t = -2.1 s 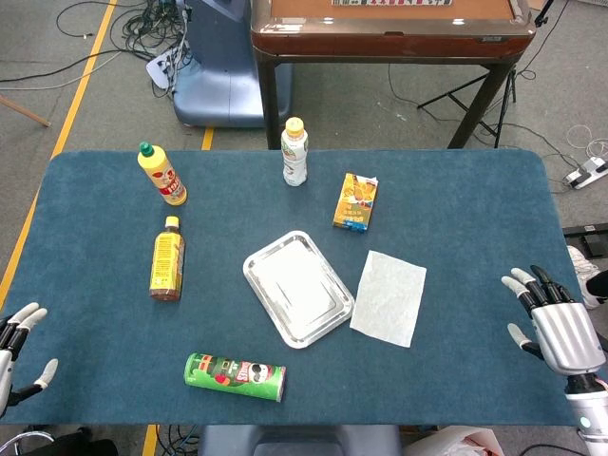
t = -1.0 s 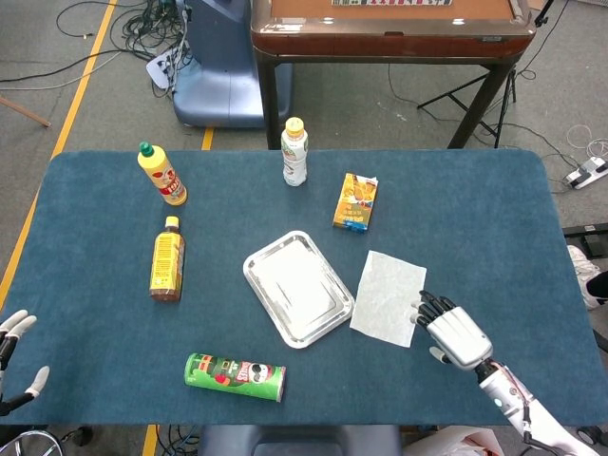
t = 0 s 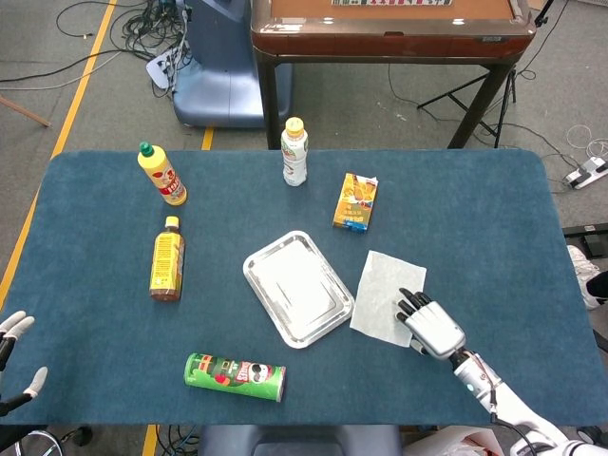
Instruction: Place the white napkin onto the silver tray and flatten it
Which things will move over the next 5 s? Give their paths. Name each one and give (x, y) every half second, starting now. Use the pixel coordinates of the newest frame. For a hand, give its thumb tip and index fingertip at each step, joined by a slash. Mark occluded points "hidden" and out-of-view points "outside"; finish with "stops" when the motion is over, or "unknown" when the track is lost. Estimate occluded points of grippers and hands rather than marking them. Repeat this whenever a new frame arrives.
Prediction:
white napkin: (389, 298) (386, 289) (386, 282) (367, 279) (324, 291) (324, 310) (328, 310) (311, 318) (310, 309) (304, 297) (297, 290)
left robot hand: (45, 369)/(33, 319) (43, 369)/(31, 319) (44, 368)/(31, 318) (44, 368)/(32, 317) (36, 371)/(23, 321) (36, 371)/(22, 321) (37, 372)/(24, 322) (35, 372)/(21, 323) (36, 373)/(23, 323) stops
right robot hand: (412, 343)/(396, 318) (403, 332)/(390, 312) (393, 315)/(386, 305) (367, 290)/(359, 279) (317, 302)/(306, 294) (326, 340)/(313, 335) (329, 338)/(316, 333) (306, 349)/(293, 346) (322, 337)/(310, 333) (333, 321)/(319, 313) (341, 304)/(322, 292)

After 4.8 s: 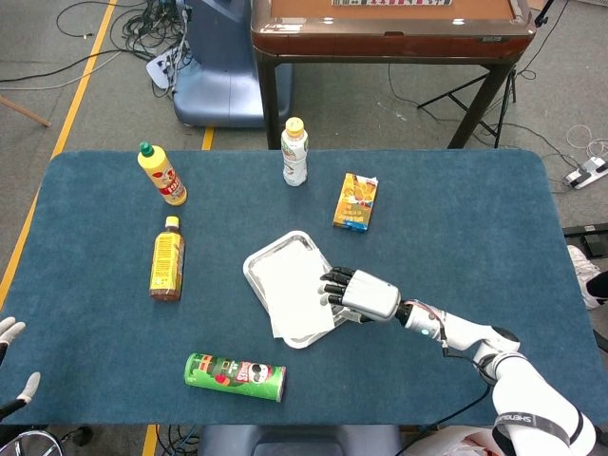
left robot hand: (38, 373)/(25, 325) (39, 372)/(27, 323) (41, 372)/(29, 323) (37, 375)/(24, 326) (36, 376)/(23, 327) (38, 376)/(24, 328) (34, 377)/(21, 329) (29, 379)/(15, 330) (22, 381)/(8, 332) (18, 382)/(2, 335) (18, 383)/(2, 335)
right robot hand: (338, 313)/(321, 301) (346, 292)/(324, 278) (351, 280)/(329, 266) (344, 281)/(322, 257) (342, 283)/(322, 250) (340, 285)/(321, 255) (333, 282)/(316, 253) (325, 280)/(309, 253) (316, 279)/(300, 251) (306, 279)/(290, 252) (291, 282)/(277, 261)

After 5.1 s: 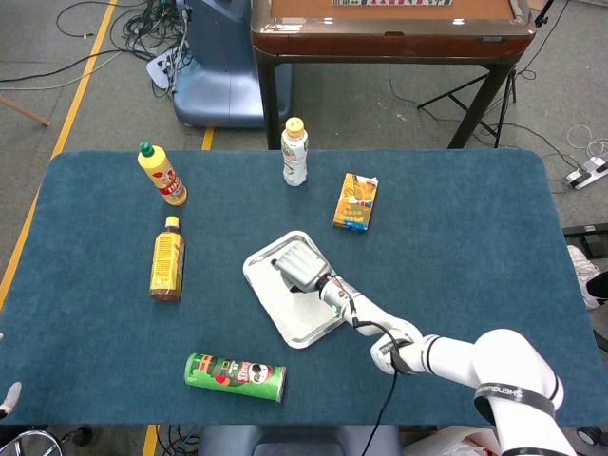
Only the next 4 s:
left robot hand: (19, 383)/(3, 335) (21, 383)/(5, 334) (23, 382)/(7, 334) (24, 383)/(9, 335) (25, 383)/(9, 335) (23, 382)/(8, 333) (27, 372)/(12, 324) (44, 359)/(34, 311) (57, 356)/(49, 307)
right robot hand: (287, 283)/(274, 264) (277, 328)/(259, 313) (283, 337)/(266, 324) (299, 344)/(282, 327) (302, 342)/(286, 327) (302, 333)/(287, 318) (352, 294)/(339, 266) (440, 285)/(426, 248) (506, 308)/(500, 266)

